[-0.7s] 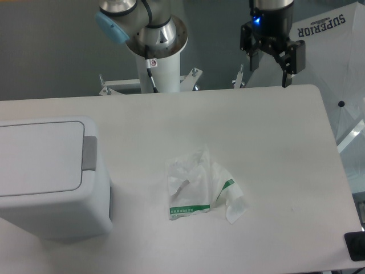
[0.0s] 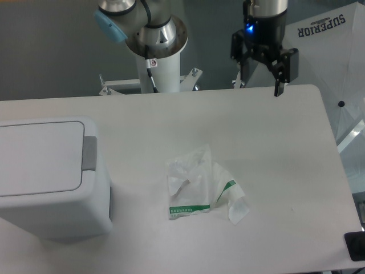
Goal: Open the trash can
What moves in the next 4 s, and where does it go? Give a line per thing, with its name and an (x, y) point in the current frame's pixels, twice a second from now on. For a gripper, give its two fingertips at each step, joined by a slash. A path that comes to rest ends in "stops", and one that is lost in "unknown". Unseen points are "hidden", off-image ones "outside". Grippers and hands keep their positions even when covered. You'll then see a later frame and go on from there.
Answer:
black two-finger gripper: (244, 81)/(277, 96) (202, 105)/(242, 116) (160, 128)/(207, 135) (128, 145)/(177, 149) (108, 153)/(156, 156) (96, 158)/(143, 161) (95, 160)/(142, 163) (94, 162)/(141, 165) (93, 163)/(141, 166)

